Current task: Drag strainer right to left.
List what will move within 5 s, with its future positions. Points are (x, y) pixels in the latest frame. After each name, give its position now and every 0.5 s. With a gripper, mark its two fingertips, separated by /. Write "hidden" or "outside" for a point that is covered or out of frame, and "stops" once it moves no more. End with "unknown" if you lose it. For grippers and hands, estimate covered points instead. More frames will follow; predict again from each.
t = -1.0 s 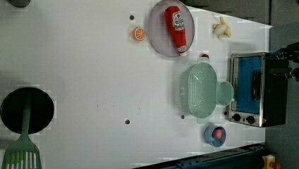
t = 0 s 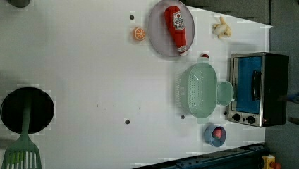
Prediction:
green oval strainer: (198, 91) (198, 91) (198, 91) (198, 92) (198, 92) (190, 91) (178, 92) (164, 92) (155, 89) (141, 88) (129, 90)
black two-finger gripper: (278, 98)/(287, 119) (219, 93)/(230, 113) (203, 83)/(208, 102) (195, 85)/(198, 103) (187, 86)/(187, 104) (176, 87)/(176, 105) (163, 87)/(163, 107) (146, 86)/(148, 108) (139, 81)/(139, 103) (124, 81)/(123, 103) (110, 84)/(109, 109)

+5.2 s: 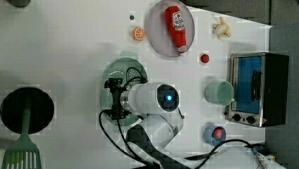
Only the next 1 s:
green oval strainer: (124, 91) (118, 91) (118, 91)
black two-finger gripper: (105, 85)/(104, 111) (101, 85)/(104, 109) (136, 75)/(142, 99)

